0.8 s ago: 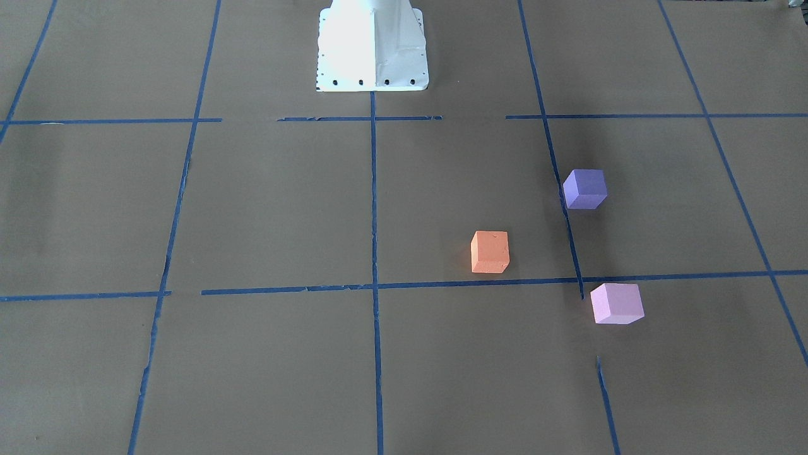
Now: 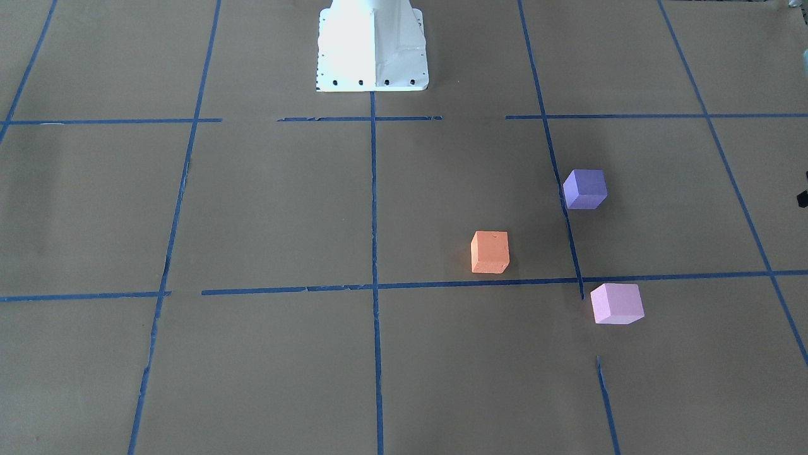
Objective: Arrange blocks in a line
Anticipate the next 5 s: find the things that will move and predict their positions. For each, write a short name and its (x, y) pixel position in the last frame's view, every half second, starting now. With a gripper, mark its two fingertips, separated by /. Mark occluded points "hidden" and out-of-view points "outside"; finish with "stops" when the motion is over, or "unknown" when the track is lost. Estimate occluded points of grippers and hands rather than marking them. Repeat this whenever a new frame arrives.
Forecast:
orange block: (490, 252) (490, 252) (490, 252) (490, 252) (490, 254) (506, 255) (552, 255) (598, 254) (602, 249) stops
robot's left gripper: outside/(801, 205) (708, 238)/(655, 224) (572, 237)/(524, 231) (527, 253)/(481, 251) (516, 255)/(471, 254) (507, 256)/(472, 256) (528, 259)/(502, 258) (613, 256)/(587, 255) (619, 253)/(594, 253) (615, 246)/(584, 245) (634, 241)/(590, 239)

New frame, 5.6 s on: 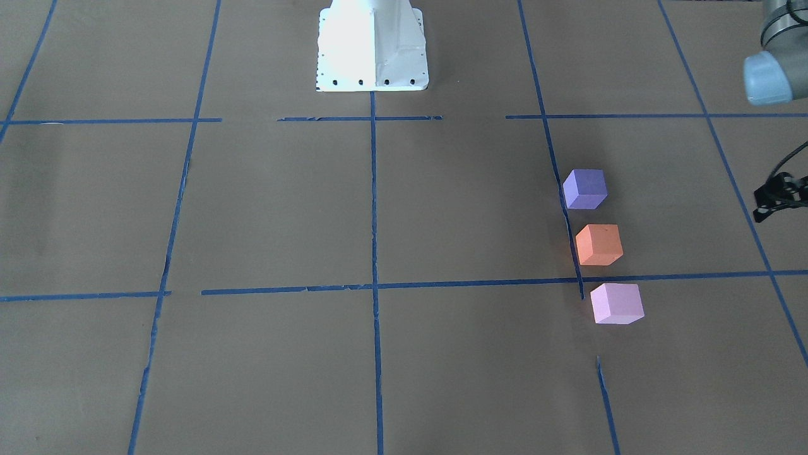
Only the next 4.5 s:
robot's left gripper: outside/(754, 222) outside stops

